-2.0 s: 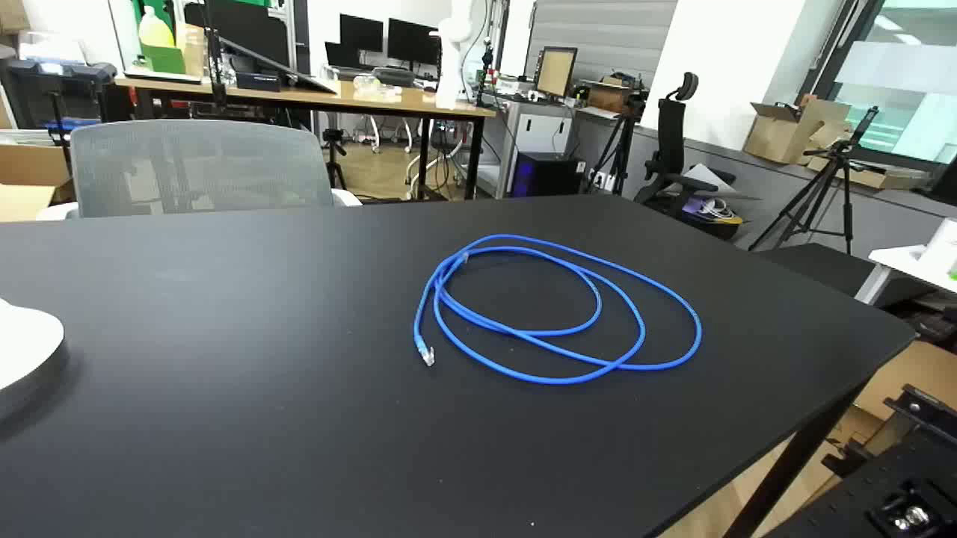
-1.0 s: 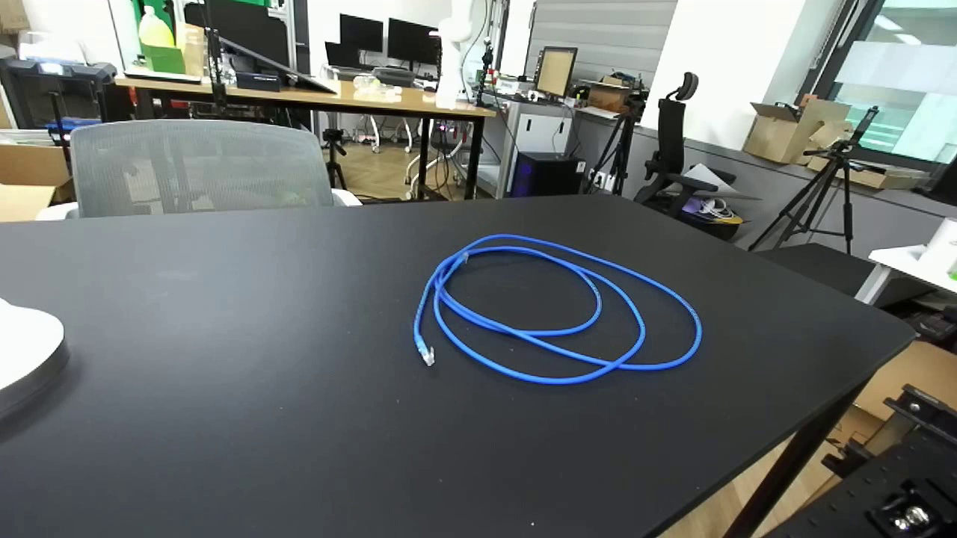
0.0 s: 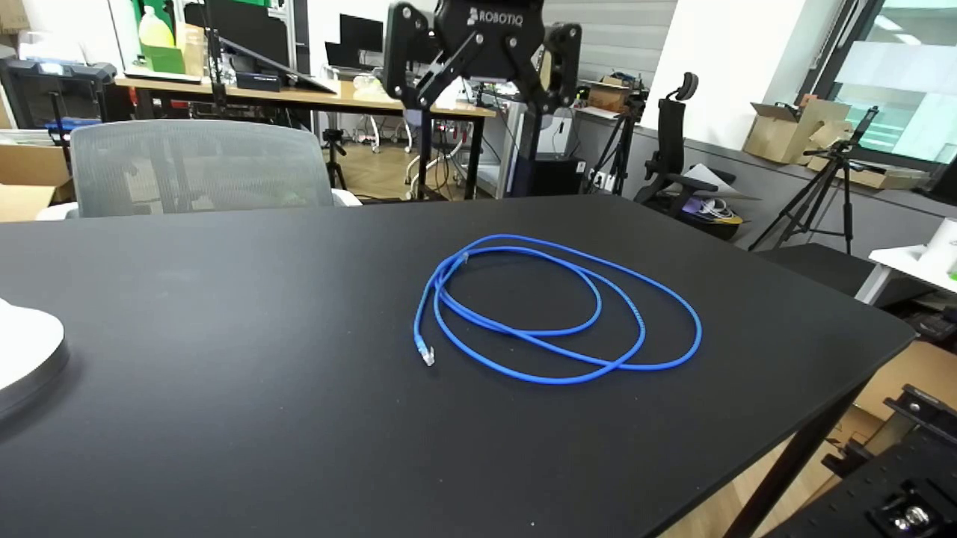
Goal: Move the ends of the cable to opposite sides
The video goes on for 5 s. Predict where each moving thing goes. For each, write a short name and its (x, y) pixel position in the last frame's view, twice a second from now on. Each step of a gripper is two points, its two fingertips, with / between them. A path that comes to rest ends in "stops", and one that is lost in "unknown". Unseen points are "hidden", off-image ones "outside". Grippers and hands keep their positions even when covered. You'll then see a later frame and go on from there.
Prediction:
blue ethernet cable: (550, 308) (550, 308) (550, 308) (550, 308) (550, 308) (550, 308) (547, 308) (538, 304) (558, 293) (574, 286) (599, 292)
gripper: (521, 154)/(427, 155) (486, 216)/(401, 213) (481, 231)/(395, 231) (469, 285)/(383, 292) (469, 321)/(388, 327) (444, 320)/(366, 321) (415, 326)/(374, 326) (402, 320)/(397, 320) (443, 245)/(438, 244) (512, 189)/(508, 188) (579, 194)/(575, 192)

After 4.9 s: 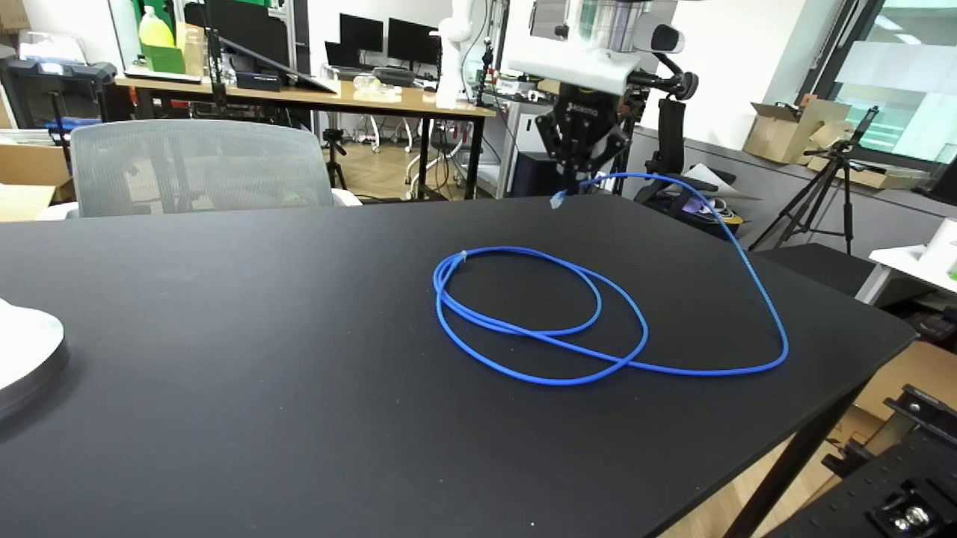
blue ethernet cable: (595, 290) (625, 308) (627, 316) (611, 306) (605, 310) stops
gripper: (570, 192)/(566, 190) (617, 214)/(614, 213) (620, 229)/(616, 227) (610, 207)/(607, 206) (618, 217)/(601, 212) (606, 191)/(562, 183) (494, 166)/(432, 157) (429, 219)/(353, 213) (449, 266)/(371, 263) (491, 302)/(414, 298) (503, 308)/(430, 303)

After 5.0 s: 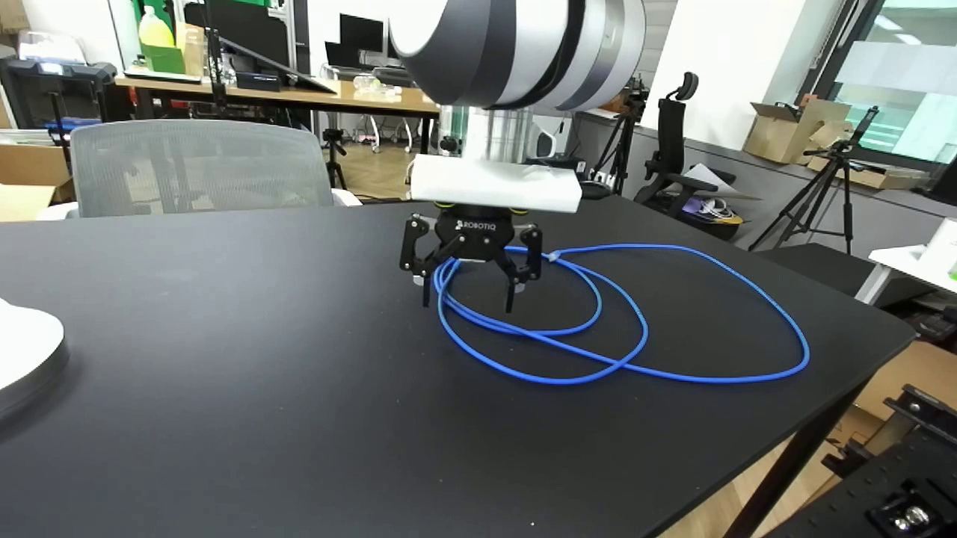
blue ethernet cable: (603, 312) (603, 312) (603, 312) (602, 312) (599, 307) (590, 290) (558, 285) (538, 294) (523, 302) (530, 309) (538, 314)
gripper: (503, 308)/(430, 303) (485, 300)/(415, 295) (461, 305)/(406, 302) (441, 309)/(421, 308) (435, 277)/(431, 277) (419, 213)/(414, 213) (340, 199)/(335, 199) (295, 232)/(289, 234) (289, 272)/(284, 274) (306, 287)/(292, 297) (322, 261)/(281, 292)

